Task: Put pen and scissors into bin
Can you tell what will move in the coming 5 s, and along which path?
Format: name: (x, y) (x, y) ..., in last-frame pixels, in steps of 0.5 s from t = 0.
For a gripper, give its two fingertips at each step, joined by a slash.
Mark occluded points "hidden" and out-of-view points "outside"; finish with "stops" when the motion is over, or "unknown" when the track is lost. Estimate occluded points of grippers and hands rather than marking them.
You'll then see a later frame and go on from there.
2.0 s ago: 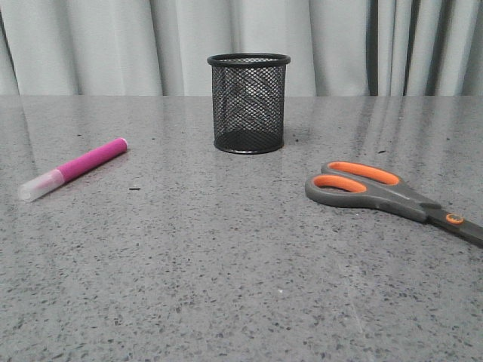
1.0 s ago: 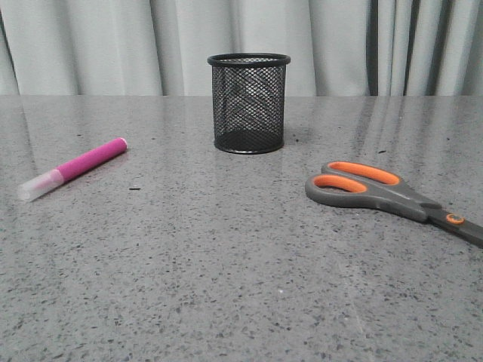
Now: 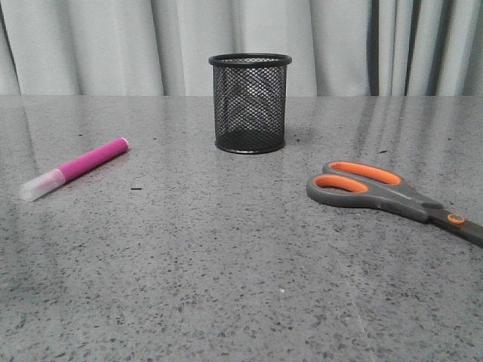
pink pen with clear cap: (73, 169) (73, 169) (73, 169) (73, 169) (74, 168) (80, 162) hidden (251, 18) (245, 50) (244, 85) (258, 89)
robot's left gripper: outside (127, 114)/(152, 110) (150, 129)/(174, 131) (131, 144)/(156, 143) (139, 153)/(161, 154) (144, 175)/(152, 175) outside outside (287, 12)/(298, 8) outside outside

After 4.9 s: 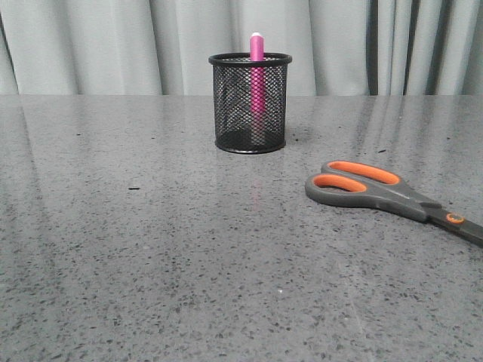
grey and orange scissors: (391, 198) (391, 198) (391, 198) (391, 191) hidden hidden (241, 34) (232, 47) (229, 52) stops
robot's right gripper: outside (388, 130)/(425, 129) (382, 205)/(422, 191) (396, 215)/(413, 207) outside outside outside (219, 23)/(246, 24) outside outside outside

